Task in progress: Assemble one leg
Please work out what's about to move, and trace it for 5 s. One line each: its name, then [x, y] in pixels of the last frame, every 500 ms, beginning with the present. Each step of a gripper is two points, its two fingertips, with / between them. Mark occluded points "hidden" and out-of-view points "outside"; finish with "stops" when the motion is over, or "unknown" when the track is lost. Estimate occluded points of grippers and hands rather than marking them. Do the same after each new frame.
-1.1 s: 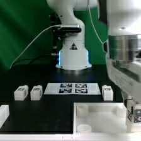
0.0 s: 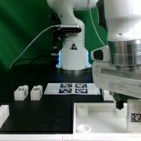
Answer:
robot gripper: [120, 109]/[140, 117] [124, 110]/[140, 113] [125, 110]/[140, 113] [130, 107]/[136, 116] [131, 107]/[132, 117] [126, 108]/[134, 116] [120, 110]/[138, 114] [117, 112]/[140, 113] [123, 110]/[140, 116] [128, 109]/[138, 119] [132, 109]/[134, 122]

